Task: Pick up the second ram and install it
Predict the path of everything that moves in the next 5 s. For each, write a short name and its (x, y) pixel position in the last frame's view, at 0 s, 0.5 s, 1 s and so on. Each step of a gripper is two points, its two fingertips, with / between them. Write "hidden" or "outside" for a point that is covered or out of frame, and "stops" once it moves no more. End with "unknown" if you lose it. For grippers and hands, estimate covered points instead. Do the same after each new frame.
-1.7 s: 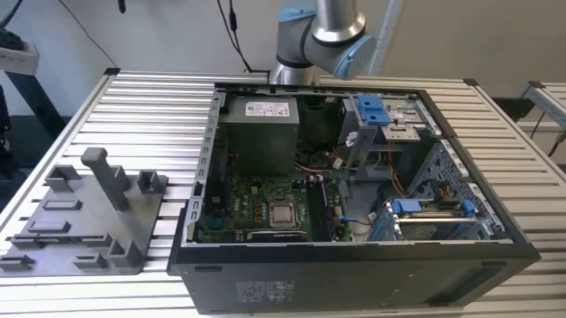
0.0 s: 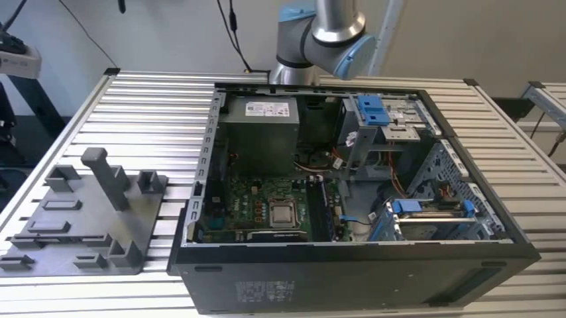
gripper: (13, 163)/outside (16, 165)/(0, 188) (18, 168)/(3, 191) (20, 170)/(5, 193) (22, 172)/(7, 195) (24, 174)/(9, 197) (27, 178)/(13, 201) (30, 182)/(17, 204) (34, 184)/(21, 206) (38, 185)/(25, 208) (39, 187)/(27, 210)

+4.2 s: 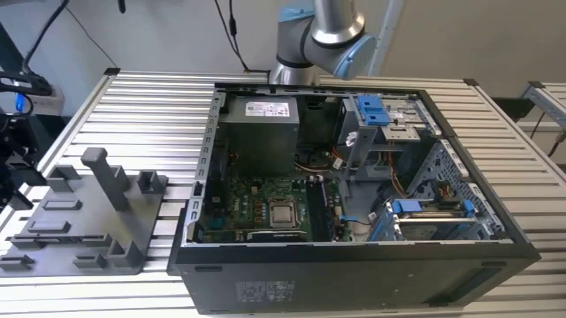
gripper: (35, 184)/(23, 207) (38, 186)/(26, 209) (40, 188)/(28, 211) (42, 191)/(30, 214) (43, 195)/(32, 217) (46, 198)/(35, 220) (49, 201)/(38, 223) (51, 205)/(41, 227) (53, 209)/(44, 231) (55, 212)/(46, 234) (57, 217)/(48, 238)

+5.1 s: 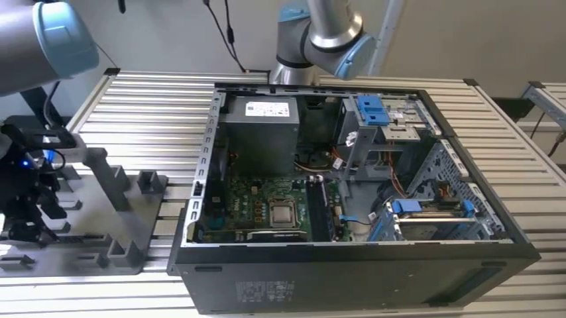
gripper: (57, 217)/(49, 239) (59, 220)/(51, 242) (60, 222)/(51, 244) (61, 225)/(52, 247) (61, 226)/(52, 248) (61, 227)/(53, 248) (60, 231)/(54, 244) (59, 233)/(55, 243) stops

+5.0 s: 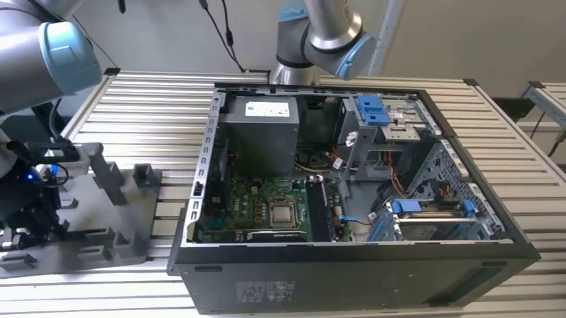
RAM stick: (61, 236) (61, 236) (61, 236) (61, 236) (60, 234) (57, 230) (52, 225) (48, 220) (44, 216) (41, 212) (37, 207)
gripper: (58, 237)/(57, 239) (58, 237)/(57, 239) (58, 237)/(57, 239) (58, 237)/(57, 239) (56, 235)/(55, 237) (52, 230)/(51, 233) (47, 225)/(46, 227) (43, 221)/(42, 223) (39, 216)/(38, 219) (35, 212)/(34, 215) (31, 208)/(30, 210)

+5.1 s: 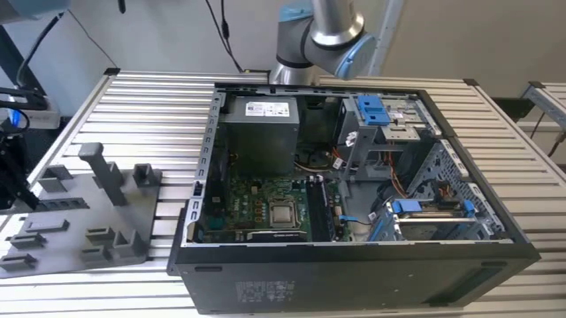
RAM stick: (35, 206) (28, 197) (22, 187) (15, 177) (5, 164) (0, 151) (0, 144) (0, 144) (0, 144) (3, 144) (9, 143)
gripper: (30, 207)/(28, 209) (21, 198)/(20, 200) (11, 188)/(9, 190) outside outside outside outside outside outside outside outside

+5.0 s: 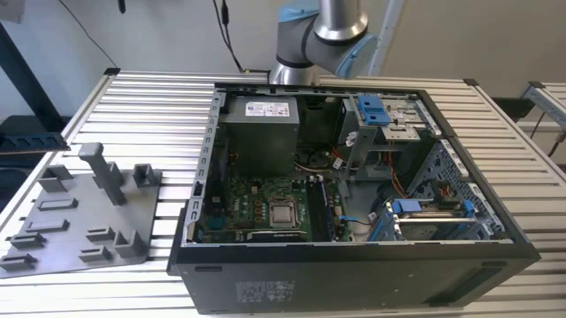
RAM stick: (9, 143) (17, 143) (25, 144) (33, 144) (50, 144) (68, 144) (87, 144) (106, 144) (126, 144) (140, 144) (152, 144)
gripper: outside outside (3, 142)/(1, 144) (17, 142)/(16, 144) (37, 142)/(36, 144) (59, 142)/(57, 144) (80, 142)/(78, 144) (100, 142)/(99, 144) (120, 142)/(119, 144) (139, 142)/(138, 144) (154, 142)/(153, 144)

